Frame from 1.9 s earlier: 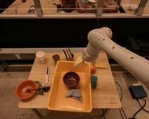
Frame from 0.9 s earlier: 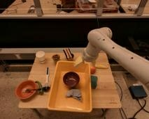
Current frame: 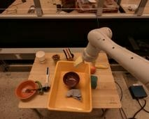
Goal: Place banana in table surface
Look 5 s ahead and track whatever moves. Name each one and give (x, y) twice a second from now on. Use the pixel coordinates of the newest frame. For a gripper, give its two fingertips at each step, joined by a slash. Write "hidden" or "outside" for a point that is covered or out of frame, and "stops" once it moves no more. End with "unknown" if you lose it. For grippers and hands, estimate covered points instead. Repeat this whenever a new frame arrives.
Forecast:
robot's right gripper: (92, 65)/(76, 67) (95, 64)/(78, 64) (113, 64)/(96, 59) (123, 65)/(106, 57) (123, 65)/(107, 56) (120, 61)/(108, 50) (116, 62)/(107, 50) (114, 64)/(106, 53) (109, 67)/(103, 55) (107, 68)/(103, 55) (105, 68)/(102, 56)

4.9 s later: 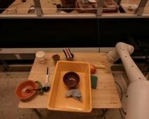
yellow banana: (101, 67) (101, 67) (101, 67) (101, 67) (101, 67) (101, 67) (101, 67) (101, 67) (101, 68) (101, 64) (100, 57)
robot's right gripper: (106, 68)/(102, 56) (104, 68)/(102, 56) (104, 70)/(102, 58) (104, 71)/(102, 59) (103, 71)/(102, 60) (104, 71)/(102, 60) (104, 72)/(102, 61) (103, 71)/(102, 65) (103, 70)/(102, 66) (103, 68)/(102, 63) (104, 60)/(103, 55)

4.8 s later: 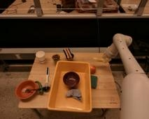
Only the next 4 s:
yellow banana: (100, 60) (100, 53) (100, 49) (100, 50) (100, 52) (100, 53) (100, 54) (103, 58) (104, 63)
robot's right gripper: (104, 63)/(102, 58) (105, 57)/(103, 52) (105, 52)/(103, 46) (105, 52)/(102, 46) (104, 55)/(102, 50) (104, 57)/(102, 52) (104, 57)/(102, 52) (106, 58)/(105, 57) (108, 64)/(108, 63)

